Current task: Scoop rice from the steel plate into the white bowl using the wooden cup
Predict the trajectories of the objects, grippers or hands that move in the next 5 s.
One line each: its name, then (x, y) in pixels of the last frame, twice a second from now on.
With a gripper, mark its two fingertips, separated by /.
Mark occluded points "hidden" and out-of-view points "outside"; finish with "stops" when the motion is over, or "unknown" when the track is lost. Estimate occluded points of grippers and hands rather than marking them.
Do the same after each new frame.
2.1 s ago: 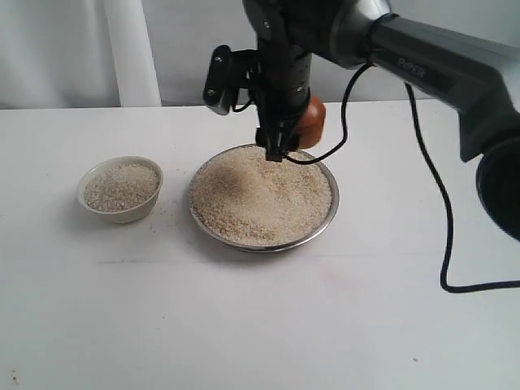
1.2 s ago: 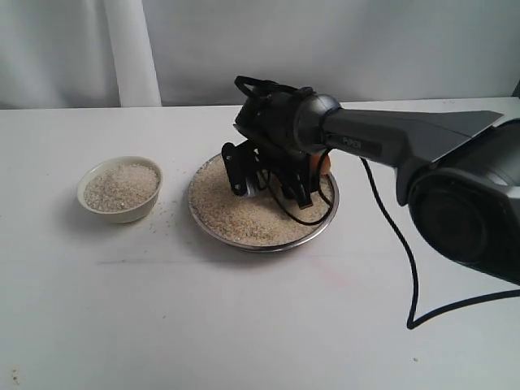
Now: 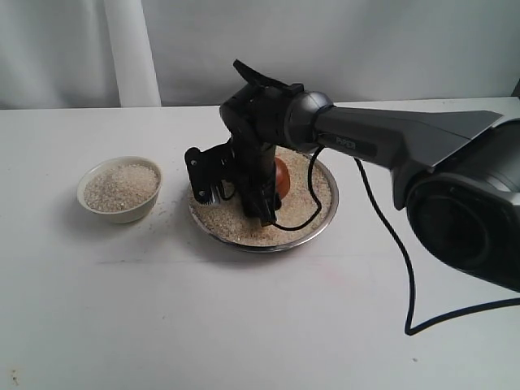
wooden cup: (266, 176) (269, 183) (263, 185) (258, 183) (236, 159) (199, 118) (161, 92) (148, 100) (142, 127) (139, 134) (137, 121)
robot's right gripper: (260, 213)/(247, 173) (257, 215)/(255, 174) (240, 215)/(244, 175) (236, 203)/(250, 171) (221, 158)/(239, 128) (182, 121)/(204, 86) (118, 110)/(142, 63) (131, 122)/(145, 75) (138, 144)/(136, 95) (135, 141)/(117, 93) (135, 131)/(109, 86)

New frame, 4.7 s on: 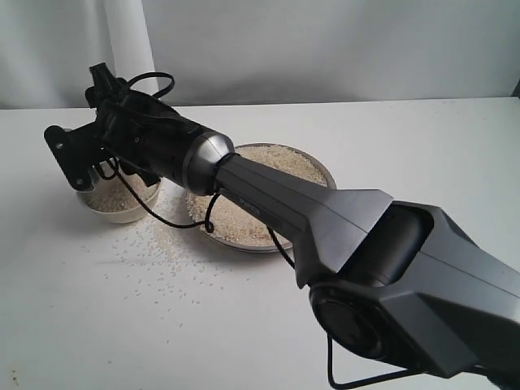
wooden cup: (138, 128) (137, 114) (134, 116) (128, 112) (128, 106) (135, 104) (147, 103) (225, 109) (312, 130) (305, 175) (296, 180)
robot's right gripper: (134, 139)/(111, 93) (136, 128)/(106, 85) (139, 128)/(101, 92) (127, 119)/(86, 85) (134, 117)/(91, 86) (141, 103)/(97, 69) (155, 139)/(117, 105) (237, 93)/(220, 40) (331, 179)/(305, 144) (317, 205)/(290, 173) (301, 219)/(277, 185)

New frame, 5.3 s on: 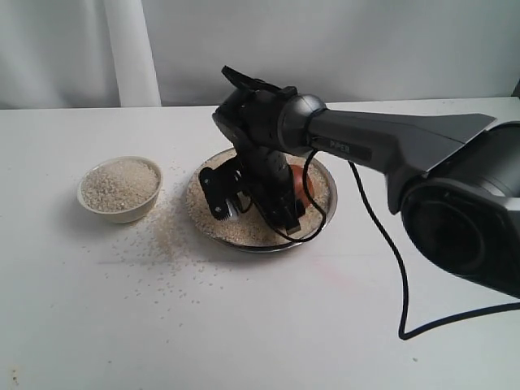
wooden cup: (288, 185) (288, 190) (280, 188) (272, 187) (250, 165) (217, 131) (162, 119) (162, 109) (150, 128) (145, 143) (137, 137)
robot's right gripper: (291, 223)/(272, 186) (273, 219)/(276, 182) (254, 217)/(260, 180) (244, 209)/(258, 177) (235, 175)/(252, 145) (194, 134)/(213, 103) (131, 132)/(152, 87) (141, 119)/(154, 70) (135, 142)/(131, 92) (149, 151)/(131, 106) (134, 151)/(102, 110)

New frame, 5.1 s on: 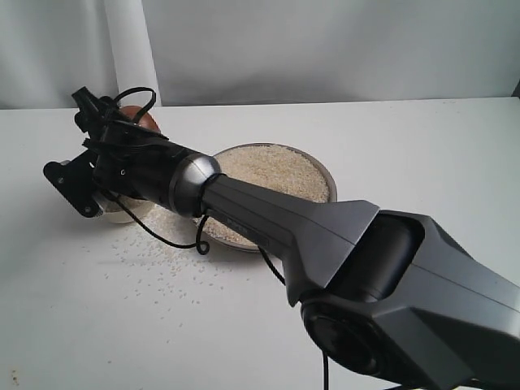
wooden cup: (135, 136) (144, 132) (139, 123) (132, 110) (135, 116) (134, 100) (166, 83) (275, 39) (381, 122) (430, 169) (424, 173)
robot's right gripper: (134, 150)/(101, 110) (147, 147)/(112, 109) (146, 134)/(105, 99) (137, 122)/(94, 85) (152, 133)/(106, 105) (143, 116)/(98, 81) (158, 114)/(158, 59) (231, 16)/outside (334, 138)/(370, 110) (391, 175)/(437, 155) (374, 154)/(422, 130)

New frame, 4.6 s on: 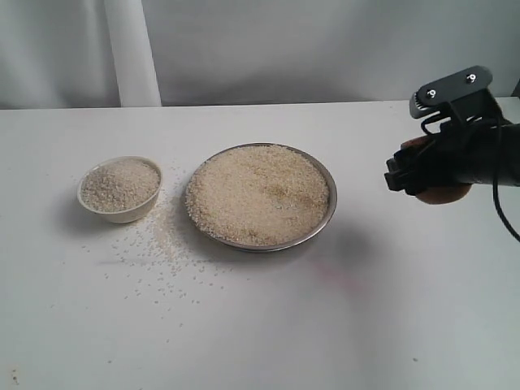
wooden cup: (437, 170) (420, 174) (403, 178) (393, 187) (387, 198) (376, 202) stops
robot's right gripper: (392, 165)/(440, 144) (364, 158)/(411, 133) (365, 152)/(416, 131) (348, 185)/(394, 161) (337, 193)/(373, 170) (339, 194)/(376, 172) (337, 196)/(375, 173) (340, 203)/(390, 172) (341, 186)/(392, 148) (365, 128)/(429, 83) (417, 87)/(417, 87)

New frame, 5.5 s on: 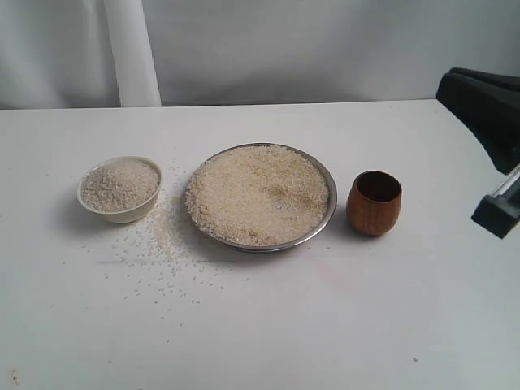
robot's right gripper: (446, 80)/(446, 80) outside outside outside outside outside outside stops

